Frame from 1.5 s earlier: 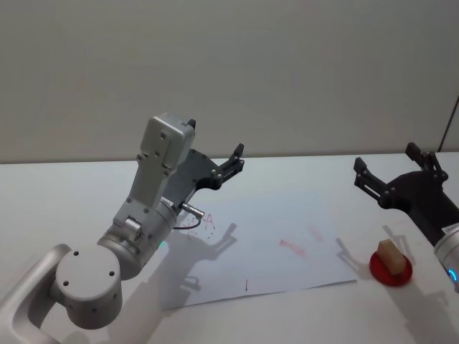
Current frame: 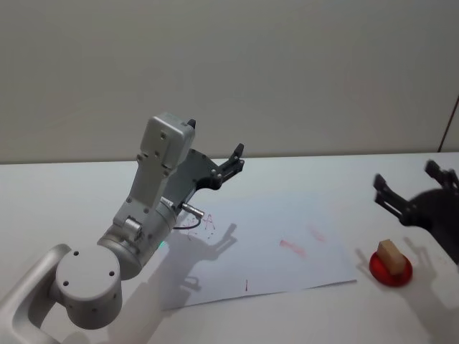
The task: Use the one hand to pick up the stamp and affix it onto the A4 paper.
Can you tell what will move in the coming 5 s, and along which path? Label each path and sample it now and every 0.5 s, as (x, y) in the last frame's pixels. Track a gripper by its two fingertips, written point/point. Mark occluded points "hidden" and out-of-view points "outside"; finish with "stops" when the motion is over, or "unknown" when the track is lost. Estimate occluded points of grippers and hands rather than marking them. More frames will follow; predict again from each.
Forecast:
wooden block stamp: (392, 257) (392, 257) (392, 257) (392, 257) (392, 257) (391, 252) (390, 247) (377, 232) (342, 219) (315, 228) (306, 227)
robot's right gripper: (378, 182)/(427, 168) (412, 222)/outside (394, 246)/(441, 230) (385, 260)/(429, 244) (375, 259)/(416, 244) (380, 255)/(401, 246) (386, 253)/(395, 249) (372, 228)/(381, 223) (331, 212)/(339, 206) (303, 242)/(311, 236) (294, 252)/(301, 246)

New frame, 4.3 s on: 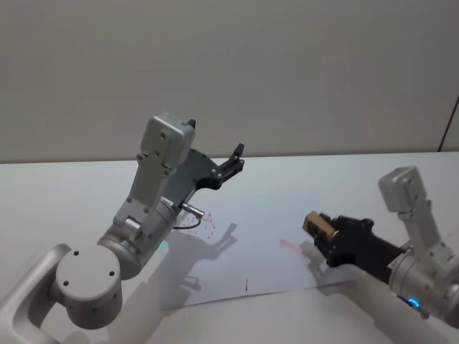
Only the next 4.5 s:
wooden block stamp: (319, 228) (310, 227) (300, 226) (300, 199) (349, 171) (402, 206) (412, 227) (411, 241) (404, 248) (396, 252)
white A4 paper: (252, 245) (248, 243) (243, 242) stops
robot's right gripper: (311, 228)/(319, 222) (297, 251)/(304, 245) (290, 249)/(297, 243) (290, 198)/(298, 192) (342, 164)/(352, 159) (398, 204)/(409, 201) (421, 243)/(431, 240) (411, 247)/(421, 243) (394, 246)/(403, 241) (385, 250)/(396, 245)

